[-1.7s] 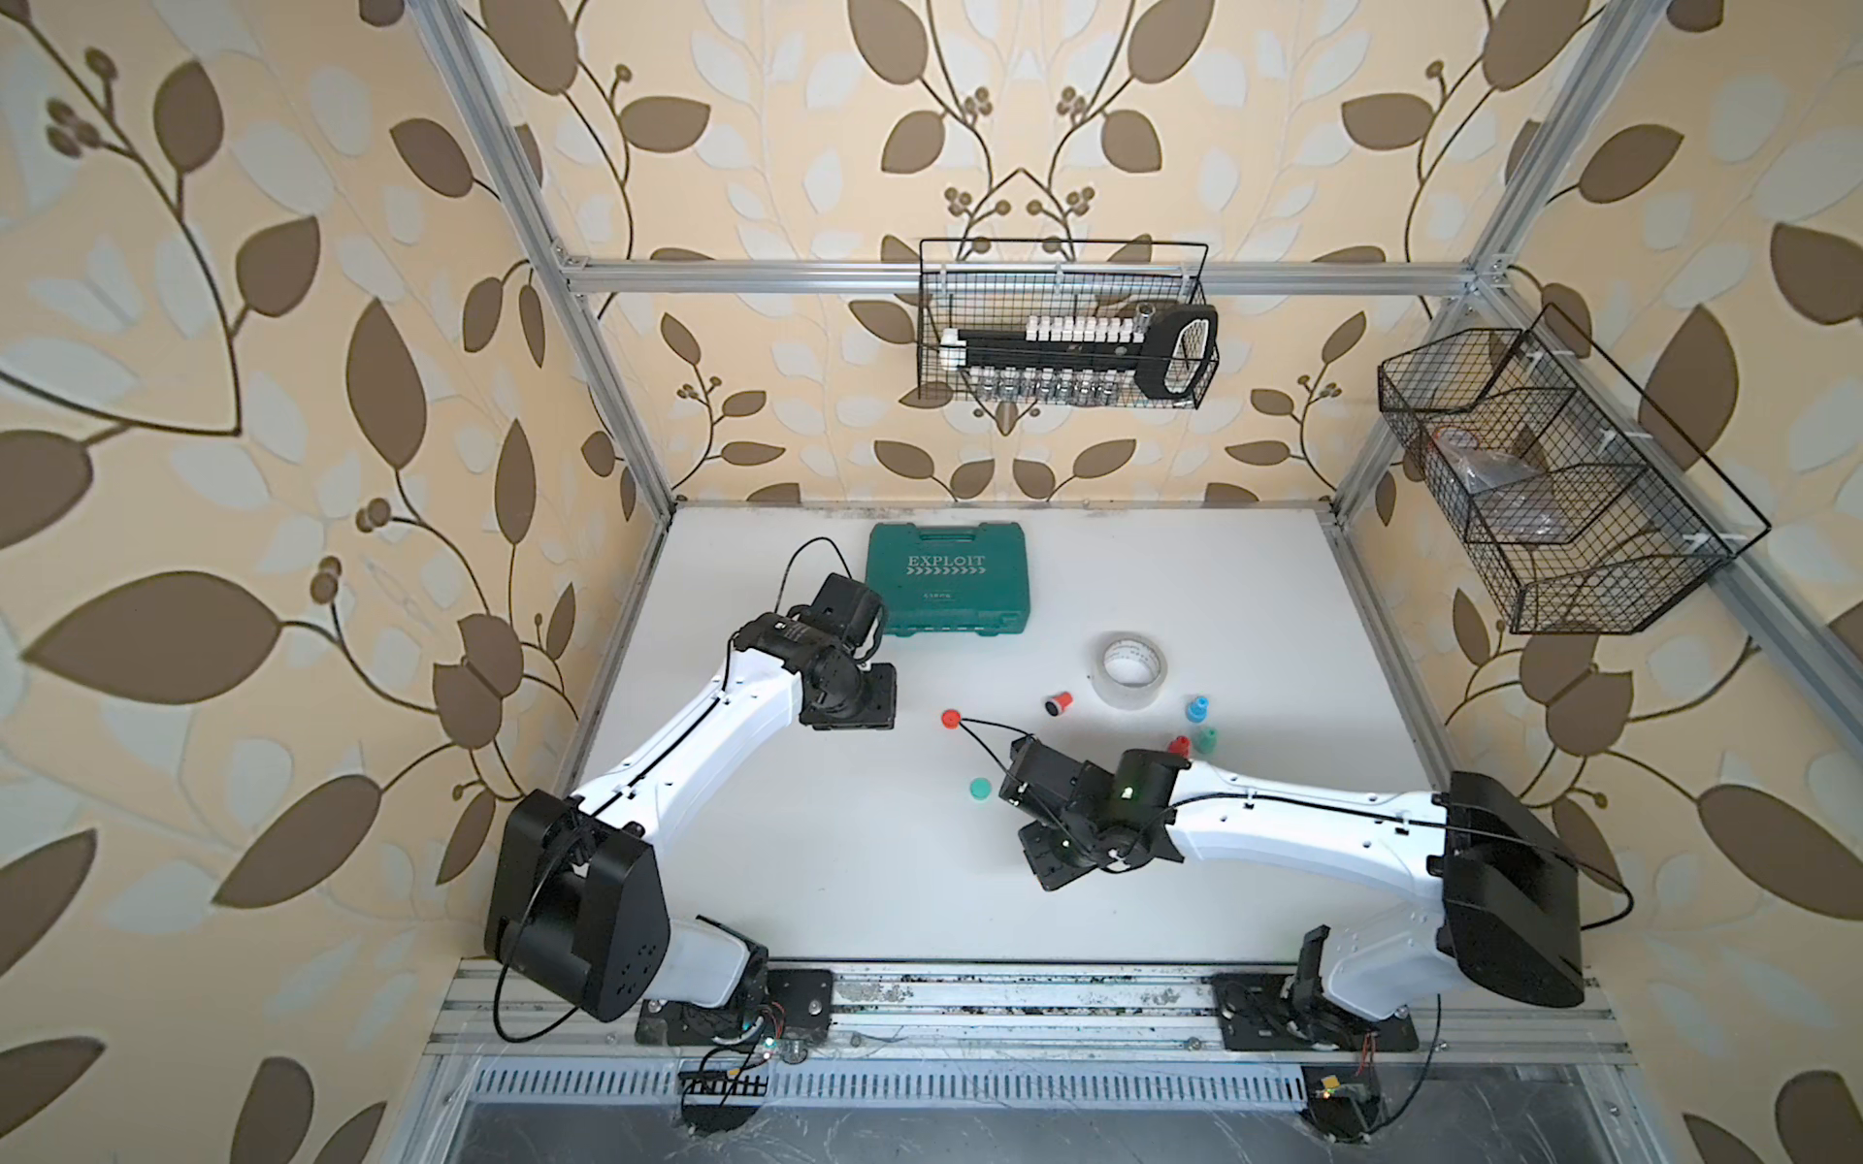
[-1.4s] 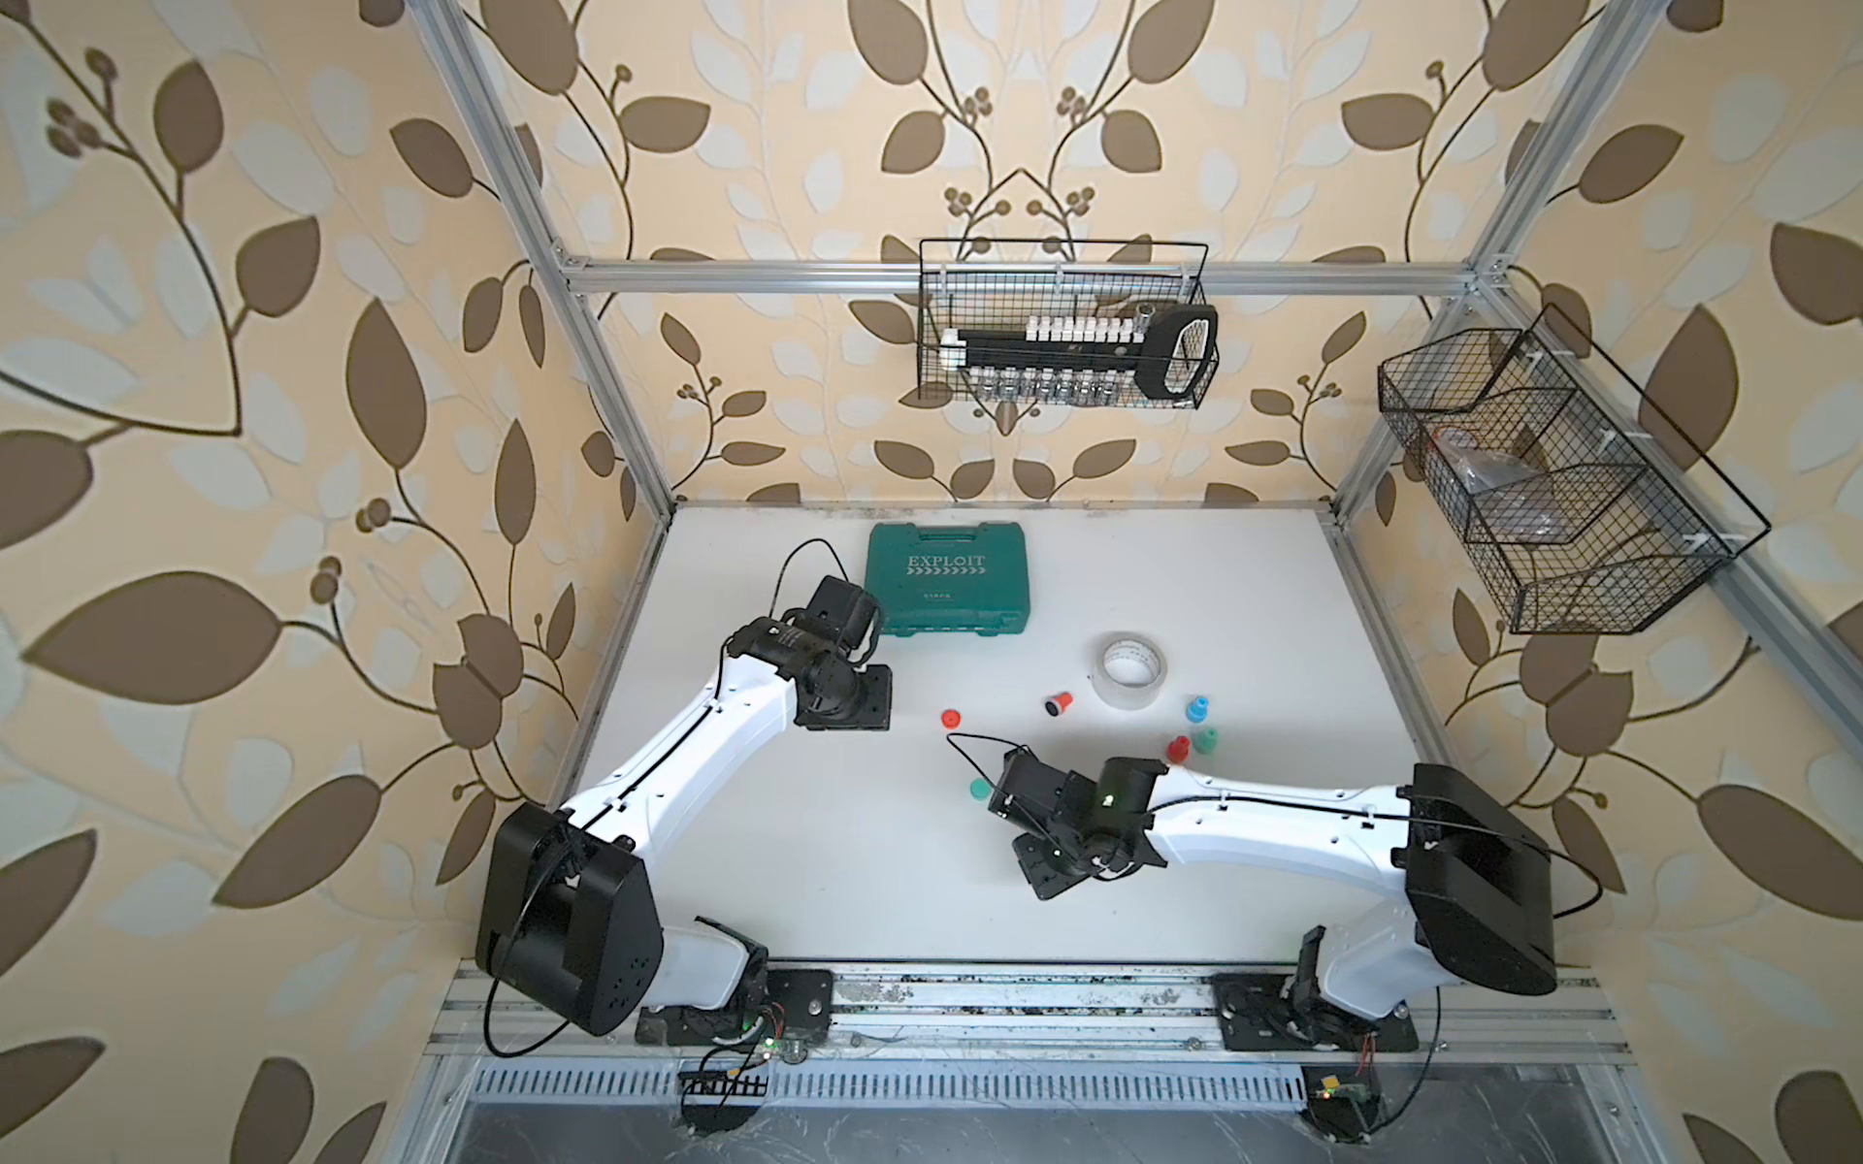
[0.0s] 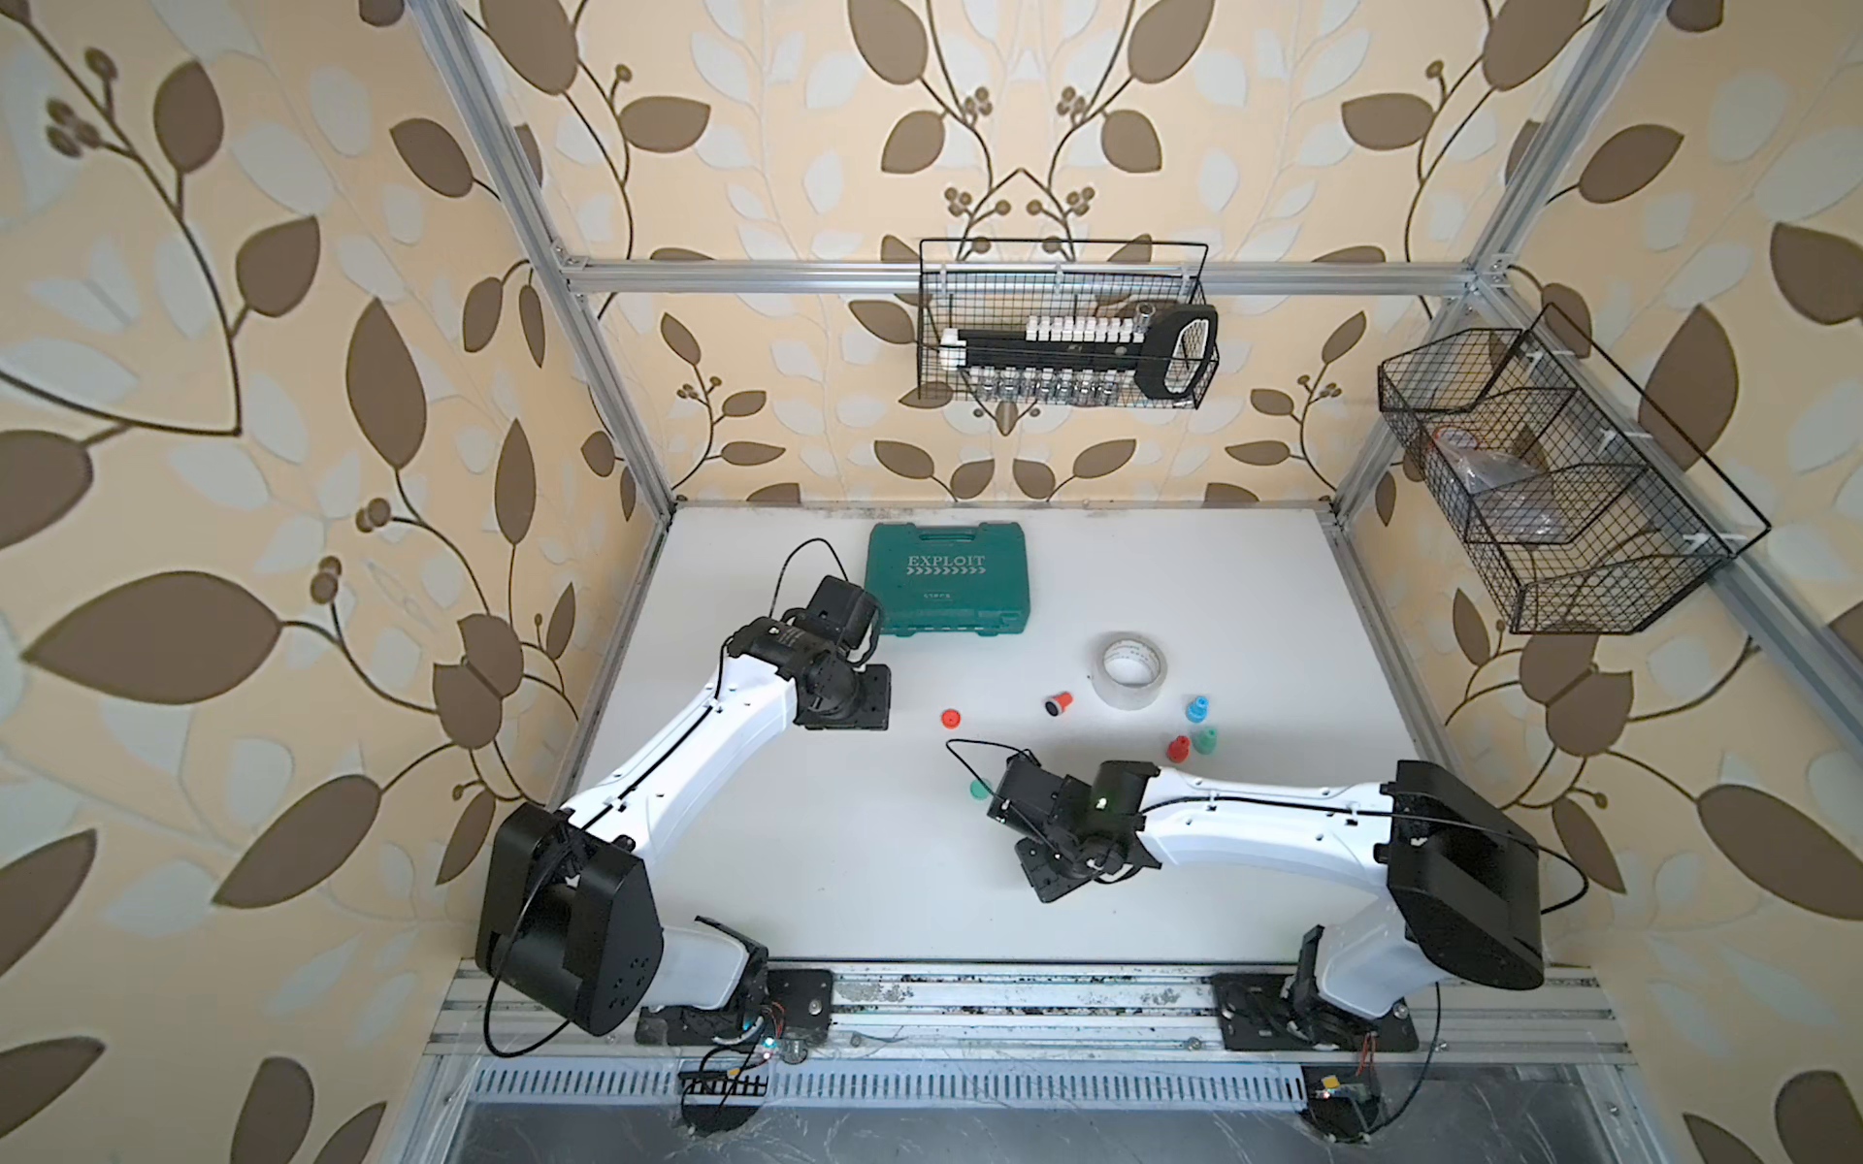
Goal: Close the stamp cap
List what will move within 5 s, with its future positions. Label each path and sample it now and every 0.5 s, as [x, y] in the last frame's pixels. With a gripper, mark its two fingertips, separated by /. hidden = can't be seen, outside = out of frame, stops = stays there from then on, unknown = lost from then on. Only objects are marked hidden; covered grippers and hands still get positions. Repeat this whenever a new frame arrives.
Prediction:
robot's right gripper: [1048, 867]/[1054, 864] [1050, 871]/[1056, 868] [1048, 872]/[1054, 869] [1028, 867]/[1034, 863] [1005, 859]/[1011, 856] [1035, 858]/[1041, 855] [1050, 856]/[1056, 853] [1049, 856]/[1055, 853] [1074, 791]/[1080, 788] [1138, 739]/[1144, 737] [1143, 737]/[1149, 735]

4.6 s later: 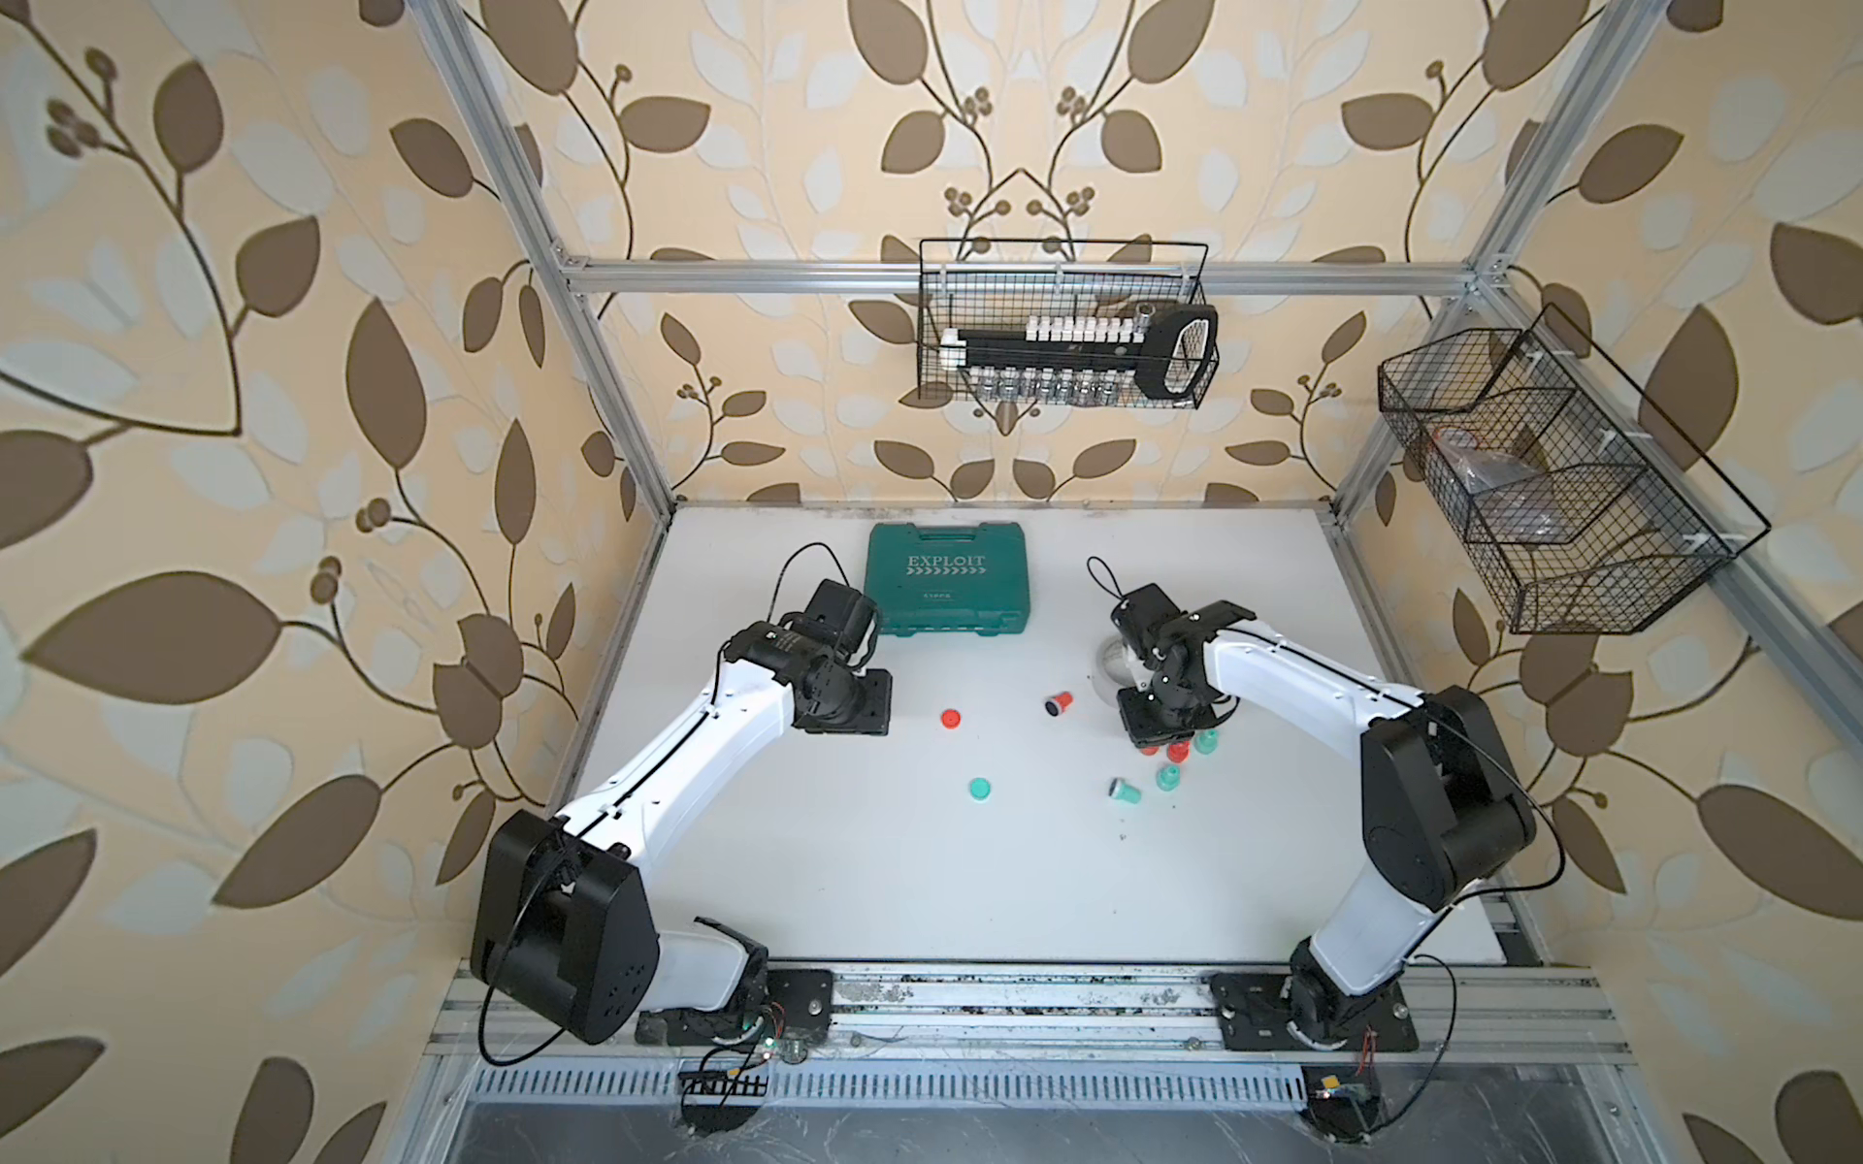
green stamp: [1124, 792] [1124, 792] [1124, 792] [1124, 792] [1124, 792] hidden hidden hidden hidden [1095, 760] [1074, 760]
robot's left gripper: [849, 715]/[888, 716] [849, 717]/[888, 718] [850, 717]/[888, 718] [850, 717]/[888, 718] [850, 717]/[888, 718] [850, 717]/[888, 718] [850, 717]/[889, 718] [850, 717]/[889, 718] [857, 720]/[895, 721] [910, 729]/[947, 726] [1019, 740]/[1061, 740]
robot's right gripper: [1147, 740]/[1153, 739] [1141, 738]/[1150, 737] [1140, 728]/[1161, 723] [1124, 787]/[1153, 776] [1102, 791]/[1134, 779] [1102, 813]/[1131, 802] [1111, 815]/[1125, 810] [1110, 822]/[1129, 815] [1116, 820]/[1125, 817] [1096, 777]/[1102, 774] [1074, 775]/[1077, 769]

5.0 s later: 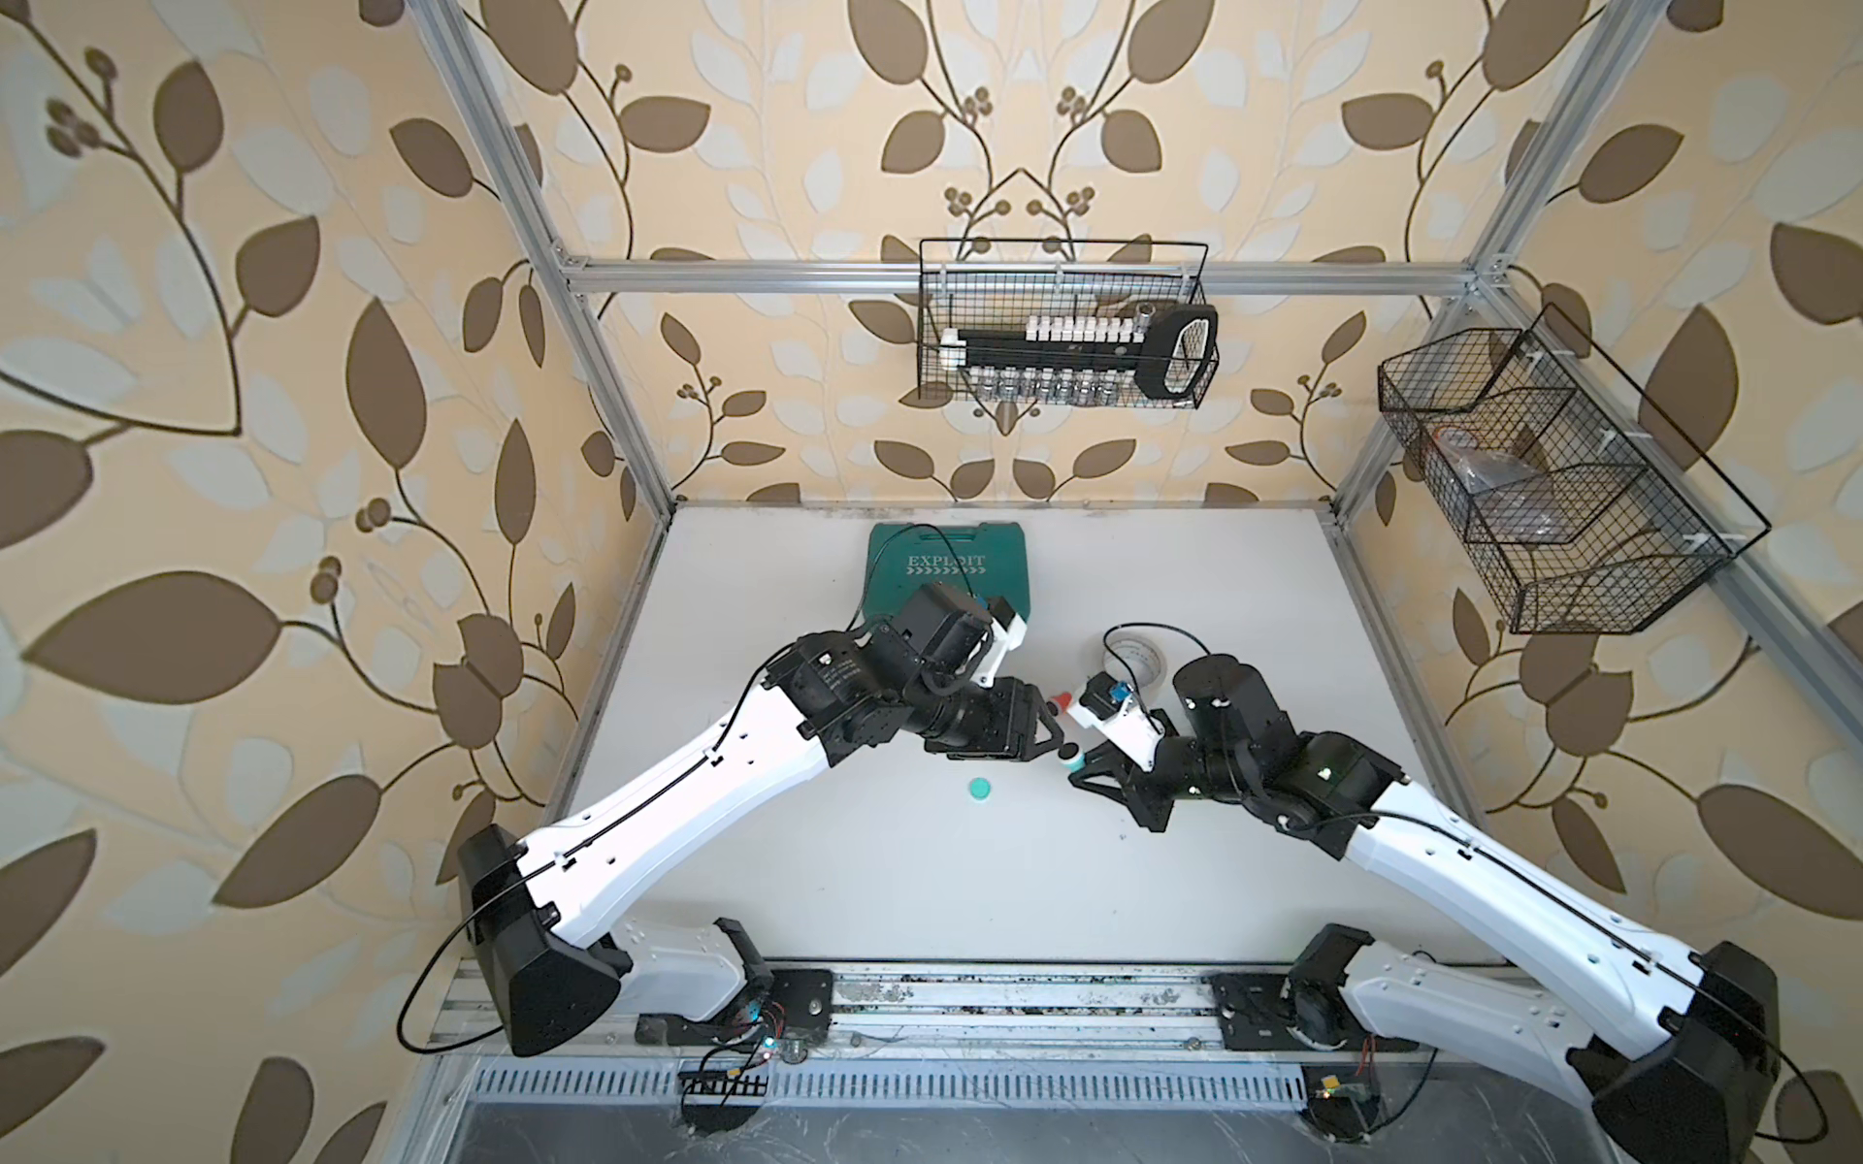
green stamp: [1074, 760] hidden hidden hidden hidden [1150, 694] [1176, 677] [1173, 673] [1160, 663] [1146, 654] [1130, 648]
robot's left gripper: [1019, 740]/[1061, 740] [1049, 775]/[1091, 776] [1060, 775]/[1093, 774] [1070, 772]/[1092, 770] [1092, 751]/[1112, 749] [1140, 689]/[1154, 684] [1163, 674]/[1172, 667] [1167, 670]/[1174, 663] [1166, 673]/[1174, 666] [1138, 671]/[1153, 665] [939, 645]/[986, 642]
robot's right gripper: [1074, 775]/[1077, 769] [1078, 779]/[1080, 772] [1077, 782]/[1079, 775] [1076, 785]/[1077, 777] [1093, 777]/[1102, 740] [1139, 711]/[1150, 664] [1145, 685]/[1151, 643] [1161, 684]/[1163, 653] [1160, 678]/[1161, 664] [1145, 678]/[1146, 666] [1125, 642]/[1128, 634]

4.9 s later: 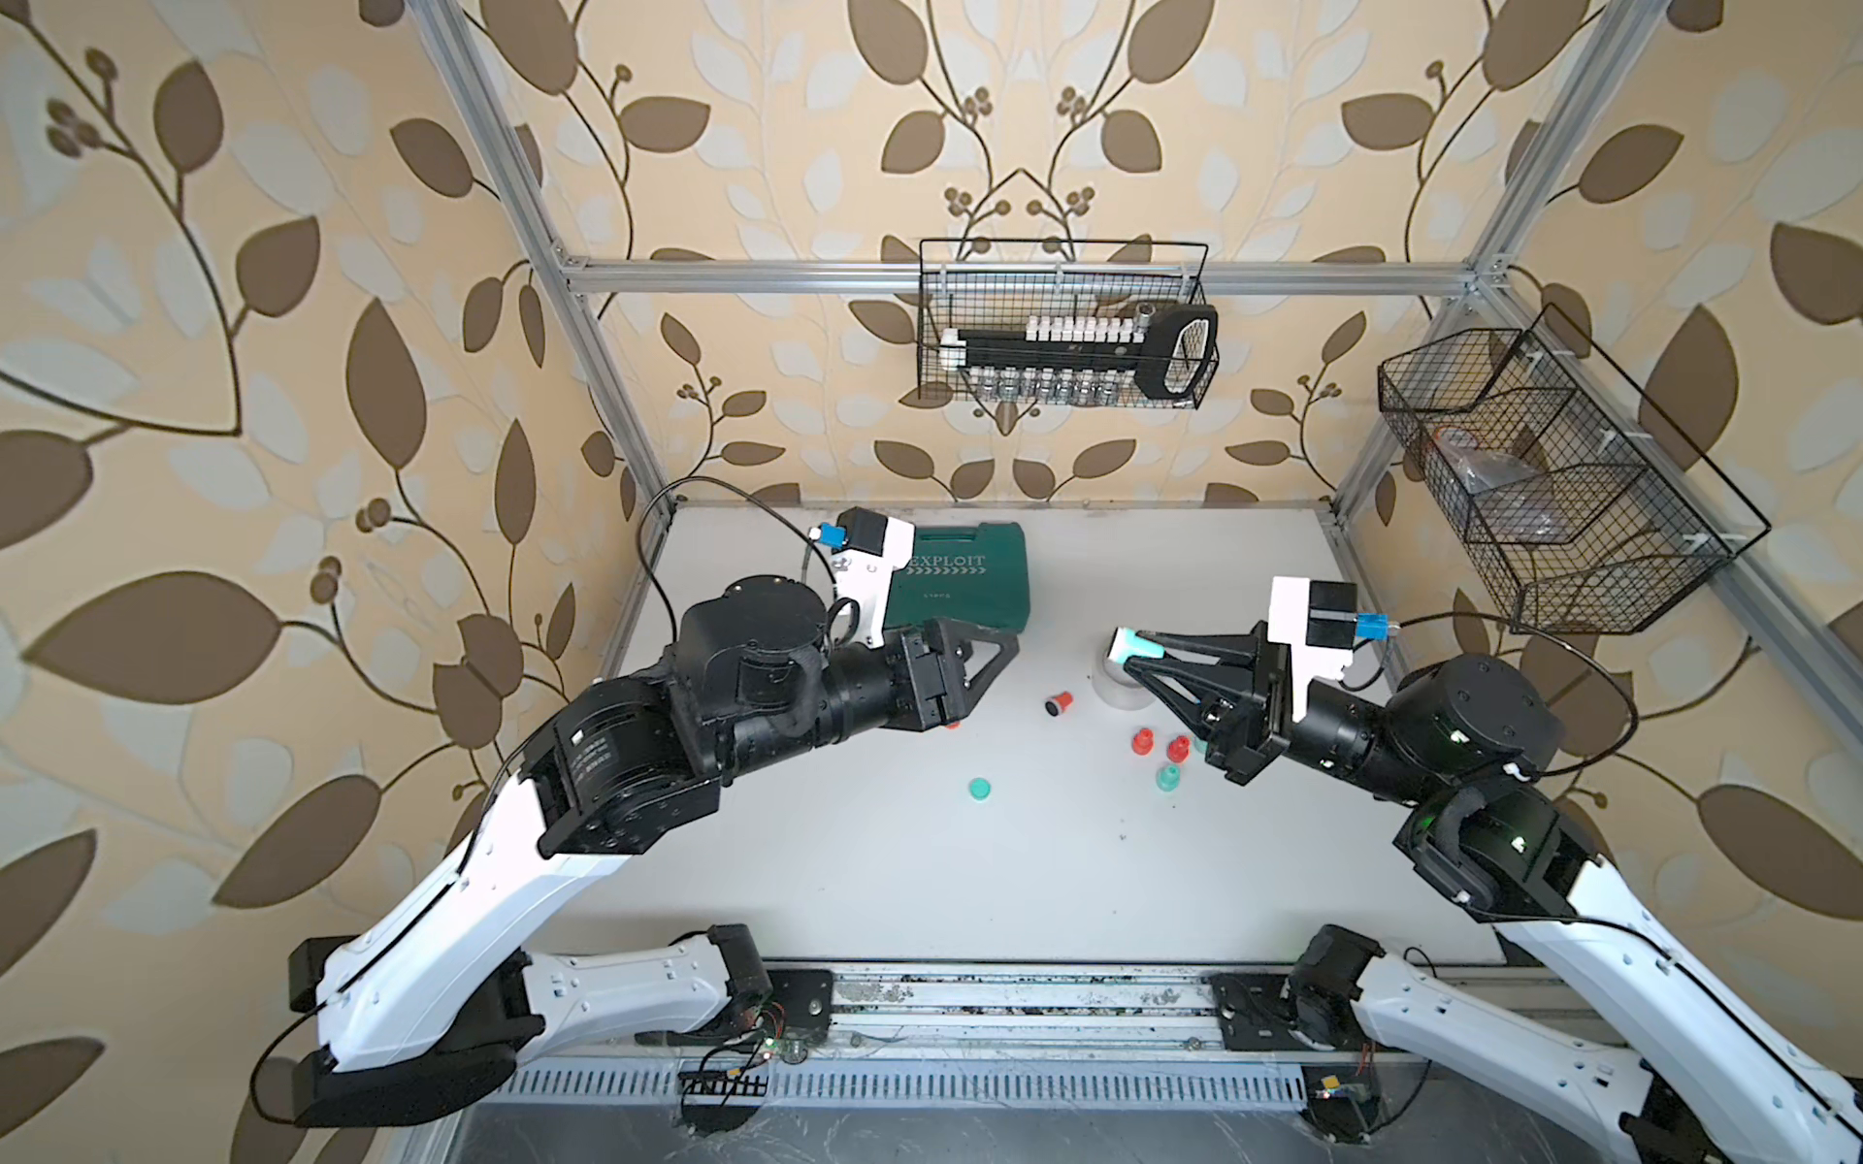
green stamp: [1135, 646] [1110, 655] [1110, 664] [1136, 666] [1146, 669] [1150, 669] [1160, 669] [1173, 674] [1129, 751] hidden hidden
green stamp cap: [981, 789] [981, 789] [981, 789] [981, 789] [981, 789] hidden [1068, 867] [1068, 867] [1068, 867] hidden hidden
robot's left gripper: [973, 647]/[1016, 644] [889, 705]/[933, 699] [936, 778]/[950, 779] [981, 790]/[982, 790] [985, 788]/[986, 788] [990, 797]/[991, 797] [1070, 869]/[1072, 870] [1086, 829]/[1087, 830] [969, 756]/[970, 756] [885, 714]/[888, 714] [864, 718]/[872, 717]
robot's right gripper: [1130, 653]/[1132, 644] [1081, 639]/[1086, 636] [1108, 665]/[1114, 664] [1135, 668]/[1142, 666] [1145, 667]/[1151, 666] [1148, 668]/[1154, 667] [1159, 666]/[1165, 665] [1167, 670]/[1174, 669] [1130, 745]/[1136, 743] [1080, 836]/[1086, 833] [1065, 860]/[1071, 857]

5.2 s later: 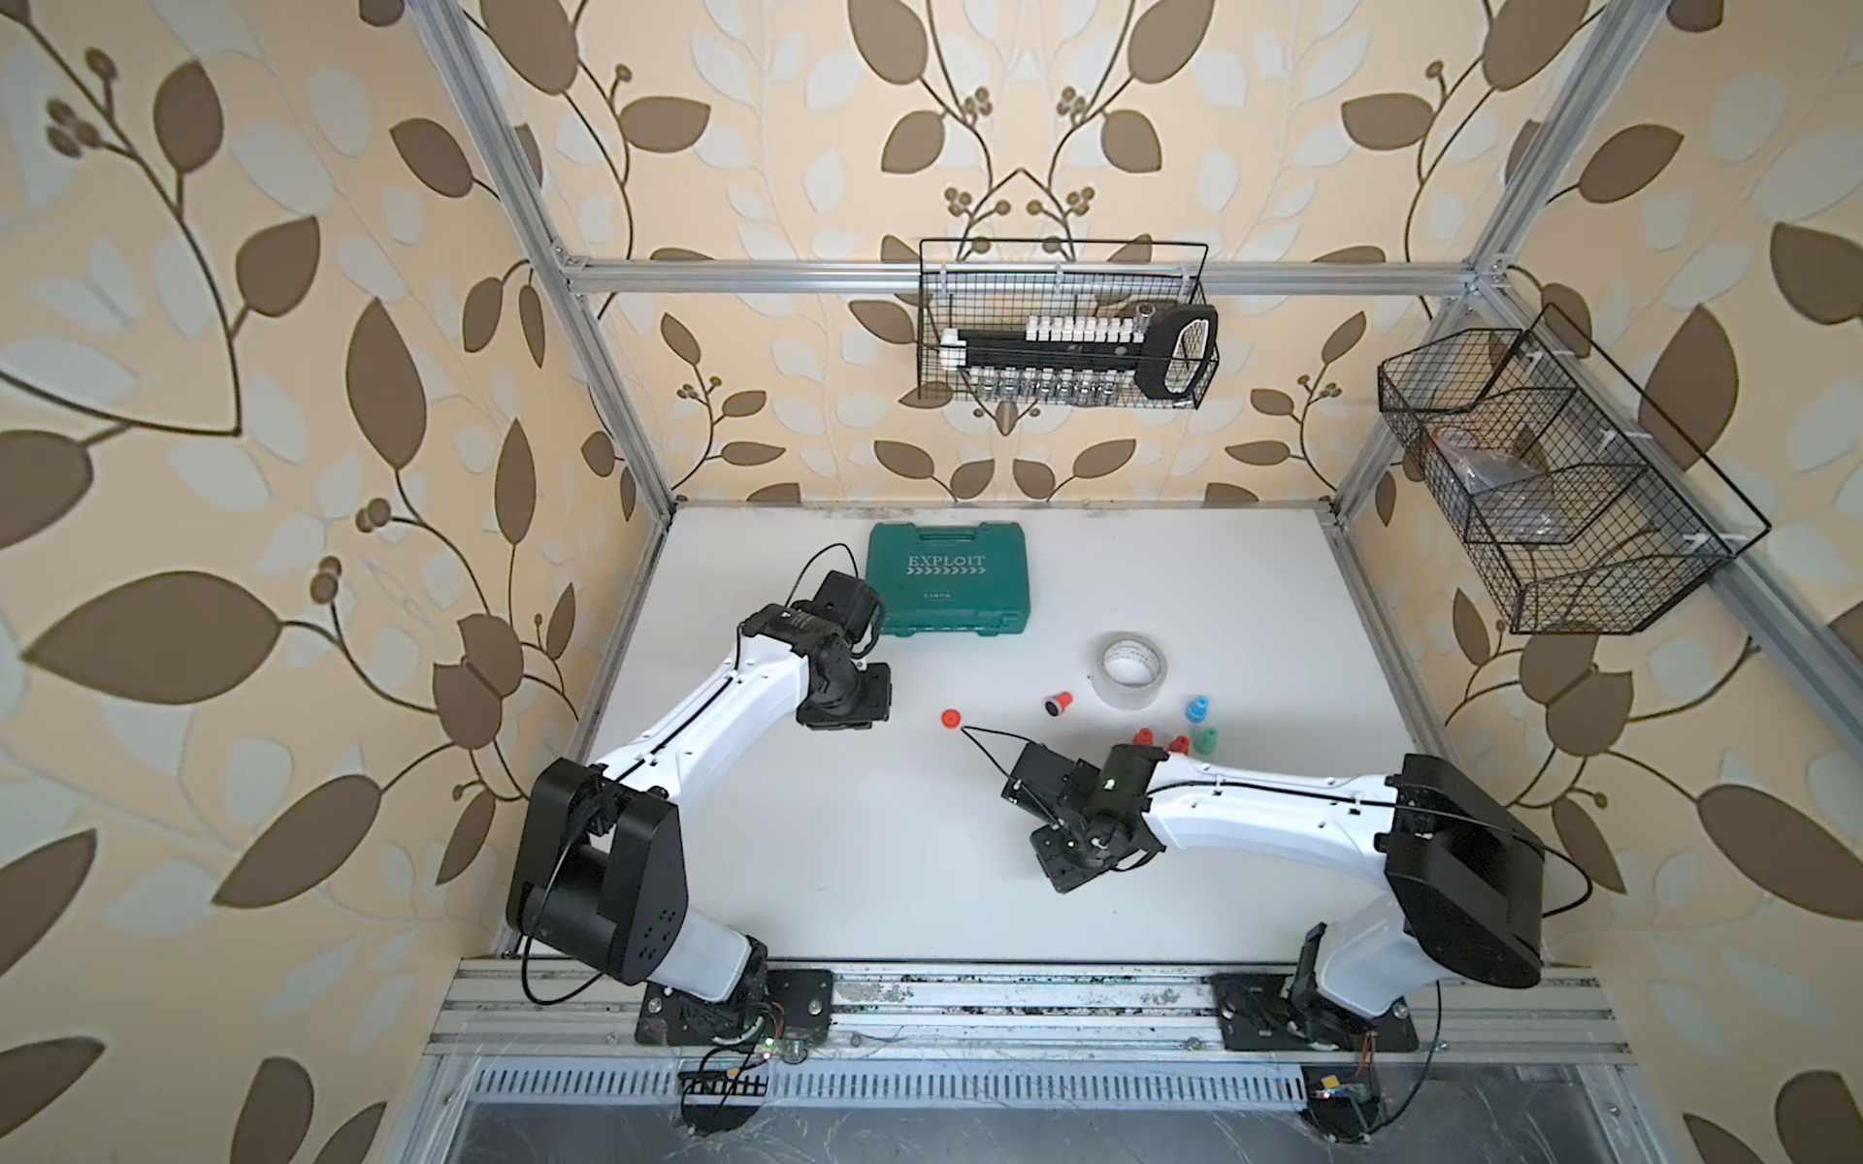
robot's right gripper: [1065, 863]/[1071, 860] [1070, 864]/[1077, 861] [1070, 867]/[1077, 864] [1075, 870]/[1081, 866] [1074, 871]/[1080, 867] [1076, 872]/[1082, 869] [1076, 874]/[1082, 870] [1076, 876]/[1081, 872] [1077, 877]/[1083, 874] [1076, 875]/[1082, 873] [1106, 803]/[1112, 802]

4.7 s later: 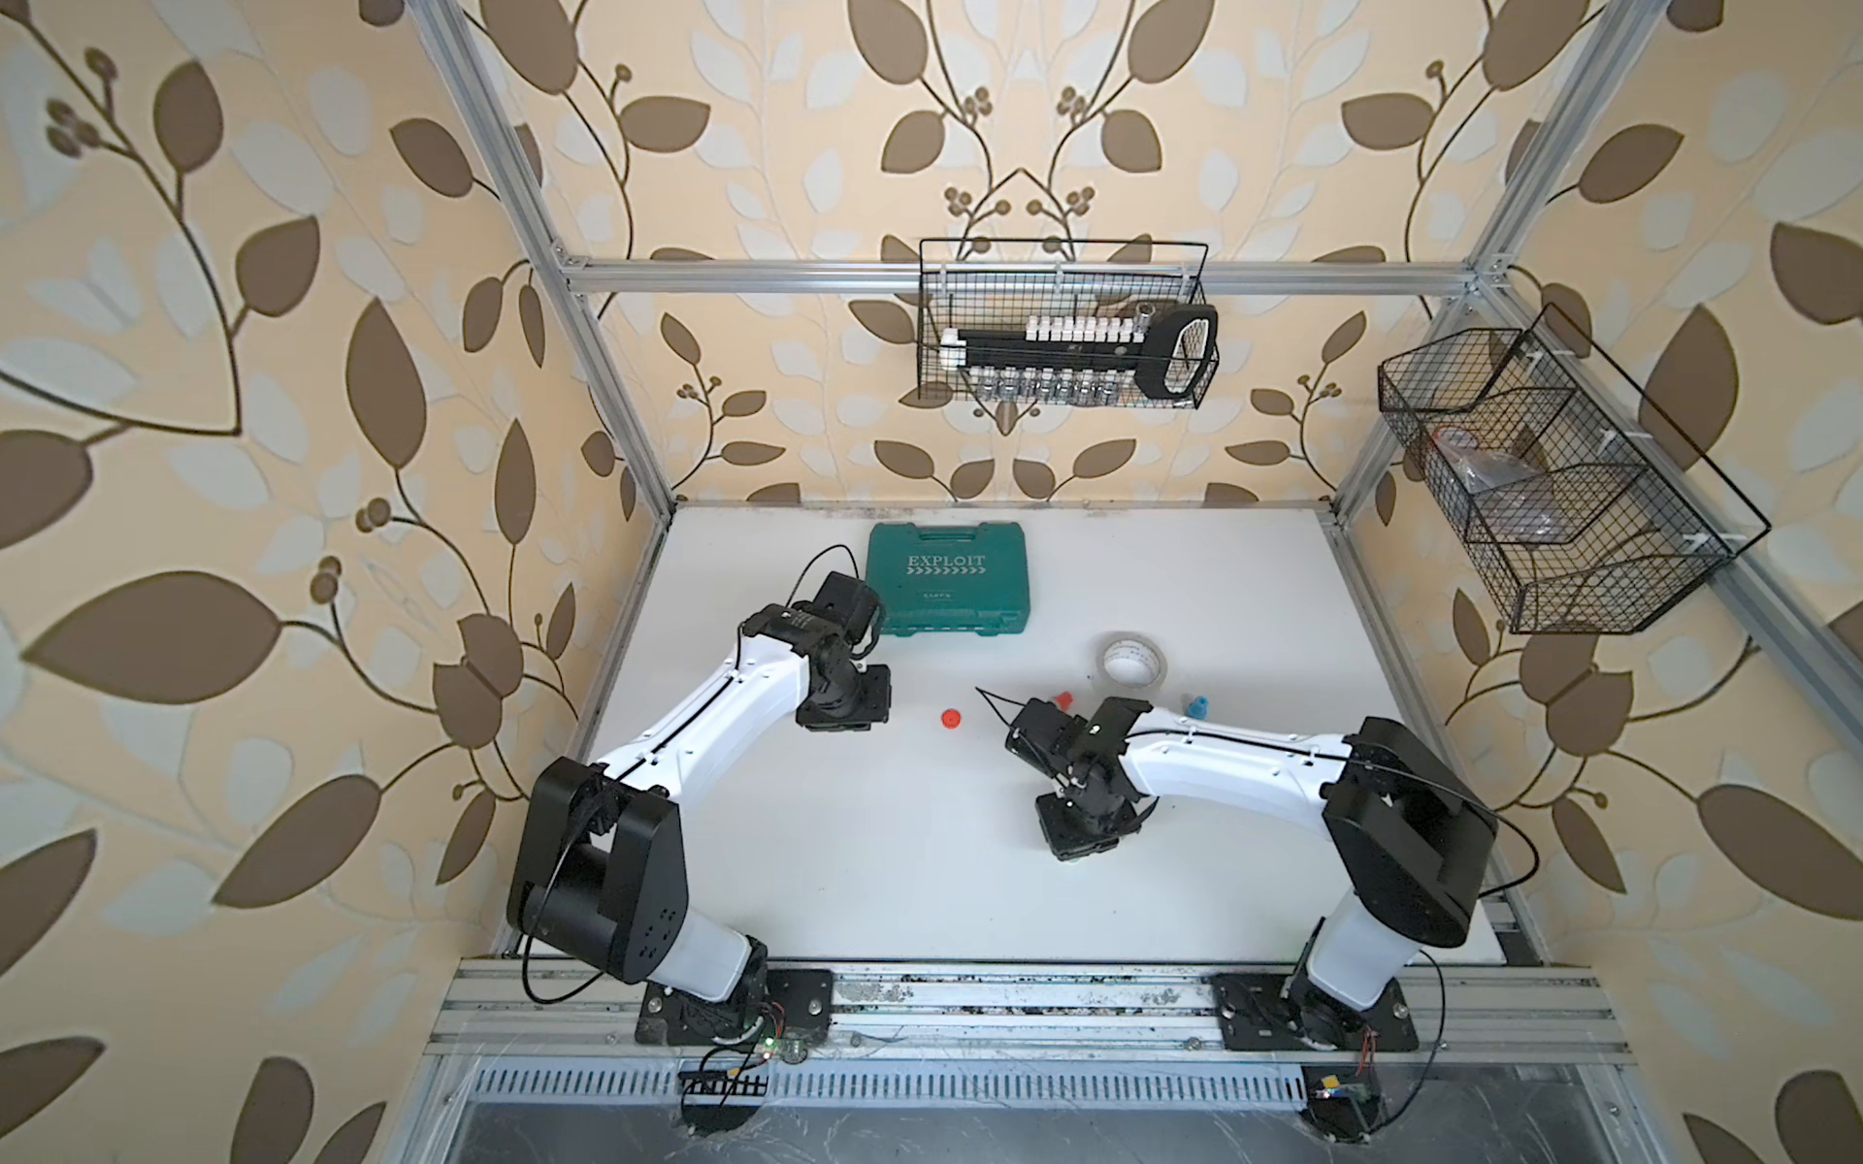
robot's left gripper: [864, 720]/[870, 720] [864, 720]/[870, 720] [864, 720]/[870, 720] [866, 719]/[879, 719] [911, 704]/[924, 705] [882, 714]/[896, 714] stops
robot's right gripper: [1074, 850]/[1081, 848] [1133, 774]/[1139, 773] [1130, 770]/[1152, 765] [1124, 724]/[1149, 720] [1073, 703]/[1091, 687] [1077, 703]/[1077, 678] [1066, 701]/[1061, 679] [1067, 709]/[1063, 691] stops

